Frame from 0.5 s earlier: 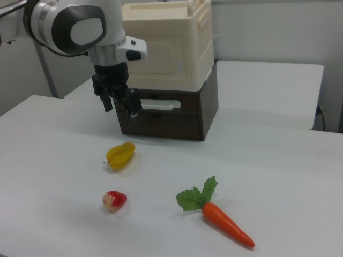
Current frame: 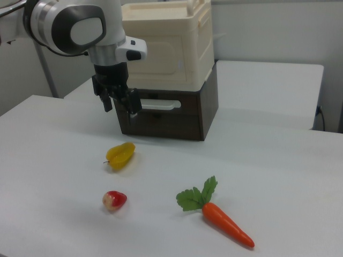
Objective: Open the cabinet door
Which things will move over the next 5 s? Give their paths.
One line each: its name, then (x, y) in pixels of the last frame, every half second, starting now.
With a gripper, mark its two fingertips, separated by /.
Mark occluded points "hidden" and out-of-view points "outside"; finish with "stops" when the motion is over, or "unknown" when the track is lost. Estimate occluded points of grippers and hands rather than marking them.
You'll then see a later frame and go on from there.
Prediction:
gripper: (132, 122)/(111, 111) (132, 122)/(111, 111) (132, 122)/(111, 111) (132, 120)/(109, 109) (135, 90)/(112, 82) (132, 75)/(111, 68) (130, 64)/(109, 58) (126, 61)/(108, 58) (122, 63)/(115, 62) (119, 62)/(115, 61) (114, 69)/(109, 69)

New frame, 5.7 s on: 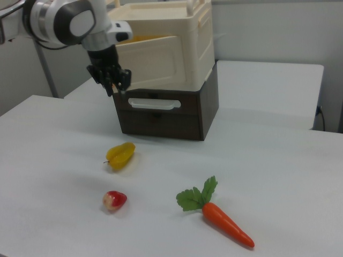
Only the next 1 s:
gripper: (124, 99)/(113, 96) (140, 115)/(117, 110) (149, 118)/(126, 112)

